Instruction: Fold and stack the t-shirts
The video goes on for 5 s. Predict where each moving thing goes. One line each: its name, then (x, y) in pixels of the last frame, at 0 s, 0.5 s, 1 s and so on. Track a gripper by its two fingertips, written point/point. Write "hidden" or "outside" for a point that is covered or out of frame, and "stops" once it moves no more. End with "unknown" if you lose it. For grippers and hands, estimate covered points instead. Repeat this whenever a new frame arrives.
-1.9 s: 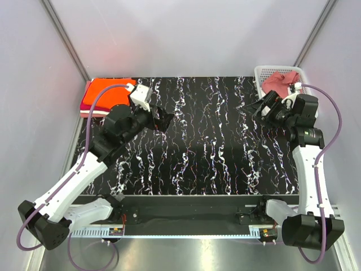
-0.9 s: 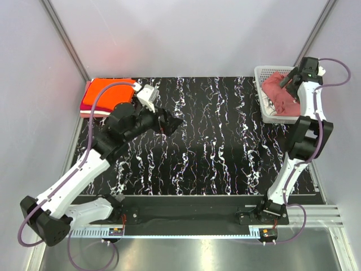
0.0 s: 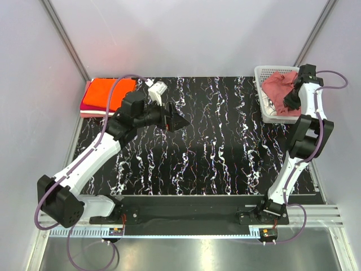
salmon pink t-shirt: (283, 93) (293, 69) (230, 139) (200, 165) (197, 160) (193, 156) (188, 153) (184, 151) (186, 138) (189, 115) (199, 147)
robot's left gripper: (177, 118)/(189, 123) (177, 118)/(189, 122) (172, 115)/(186, 119) (176, 132)/(192, 139) (178, 177)/(189, 184) (181, 143)/(181, 143) (163, 132)/(163, 132) (163, 126)/(163, 126) (163, 123)/(163, 123) (131, 92)/(131, 92) (139, 106)/(139, 106)
robot's right gripper: (286, 109)/(288, 110) (314, 39)/(314, 39) (253, 65)/(254, 67) (242, 115)/(250, 122) (228, 152)/(236, 158) (229, 149)/(236, 155) (218, 152)/(227, 154) (216, 155)/(224, 154) (229, 139)/(229, 139) (269, 105)/(269, 105) (294, 96)/(294, 96)

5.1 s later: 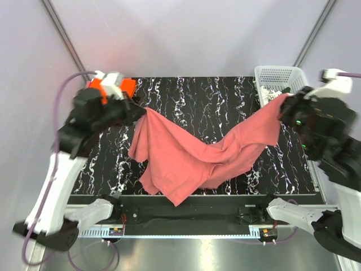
salmon pink t-shirt: (200, 154) (192, 159) (202, 133) (201, 125) (201, 125) (201, 125) (201, 125) (201, 125) (203, 116) (214, 103) (213, 93)
robot's left gripper: (147, 110)/(147, 110) (161, 133)/(170, 135) (157, 148)/(166, 151) (159, 153)/(168, 156) (151, 151)/(163, 154) (146, 156)/(155, 160) (146, 160)/(151, 163) (150, 157)/(150, 157) (134, 104)/(134, 104) (143, 75)/(143, 75) (144, 76)/(144, 76)
robot's right gripper: (280, 97)/(280, 97) (244, 116)/(244, 116) (242, 52)/(242, 52) (230, 86)/(236, 89) (206, 155)/(212, 158) (198, 163)/(205, 165) (199, 164)/(205, 167) (196, 168)/(200, 170) (229, 139)/(229, 139) (257, 79)/(257, 79) (274, 56)/(274, 56)

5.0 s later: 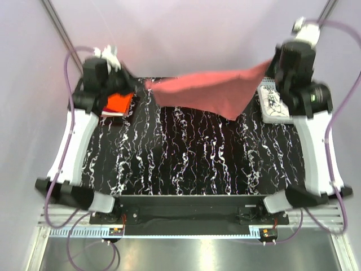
salmon pink t-shirt: (213, 92) (200, 121) (199, 127) (199, 132) (200, 133) (200, 129) (203, 119) (204, 134) (203, 136) stops
robot's left gripper: (144, 84)/(144, 84) (145, 132)/(145, 132) (135, 137)/(135, 137) (137, 138)/(137, 138) (139, 134)/(139, 134) (141, 123)/(141, 123) (134, 110)/(134, 110) (130, 109)/(130, 109) (137, 123)/(137, 123) stops
robot's right gripper: (272, 64)/(272, 64) (241, 140)/(241, 140) (241, 150)/(248, 153) (233, 155)/(238, 158) (237, 157)/(242, 161) (240, 152)/(240, 152) (255, 134)/(255, 134) (259, 134)/(259, 134) (232, 118)/(239, 120) (253, 150)/(258, 154) (251, 154)/(255, 159)

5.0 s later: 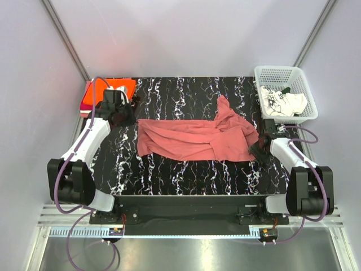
salmon pink t-shirt: (203, 137) (203, 137) (203, 137) (203, 134) (209, 119) (206, 170) (202, 146) (199, 135) (197, 135) (197, 138) (197, 142)
robot's left gripper: (137, 122)/(137, 122) (137, 122)/(137, 122) (137, 122)/(137, 122) (139, 119)/(139, 119) (103, 85)/(103, 85) (80, 108)/(80, 108) (131, 77)/(131, 77) (141, 94)/(141, 94) (137, 86)/(137, 86) (136, 100)/(136, 100) (135, 111)/(135, 111)
robot's right gripper: (251, 154)/(255, 159) (251, 157)/(255, 161) (253, 157)/(253, 157) (261, 136)/(261, 136) (321, 103)/(321, 103) outside (270, 45)/(270, 45) (246, 64)/(246, 64) (247, 74)/(247, 74) (253, 90)/(253, 90) (253, 116)/(253, 116)

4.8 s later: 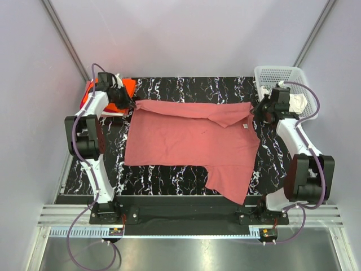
robot's left gripper: (135, 106)/(135, 106) (134, 119)/(134, 119) (132, 119)/(132, 119) (131, 118)/(133, 118) (151, 114)/(154, 113) (151, 116)/(155, 114) stops
robot's right gripper: (252, 111)/(252, 111) (253, 124)/(253, 124) (250, 130)/(250, 130) (246, 140)/(248, 142) (229, 139)/(235, 144) (226, 137)/(233, 145) (227, 134)/(233, 143) (227, 132)/(232, 141) (222, 127)/(227, 134) (223, 119)/(229, 124) (228, 127)/(232, 132)

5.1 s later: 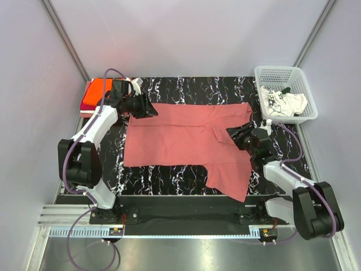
robot's left gripper: (153, 115)/(158, 114) (152, 114)/(158, 113) (137, 129)/(144, 125) (127, 156)/(132, 150) (124, 164)/(129, 157) (123, 166)/(127, 158) (123, 165)/(128, 158) (127, 162)/(127, 162) stops
robot's right gripper: (227, 129)/(231, 135) (217, 129)/(220, 132) (221, 139)/(225, 143) (232, 150)/(237, 154) (256, 161)/(259, 166) (254, 163)/(257, 169) (251, 165)/(254, 169) (253, 166)/(253, 166) (254, 161)/(257, 165) (251, 162)/(254, 167) (252, 163)/(252, 163)

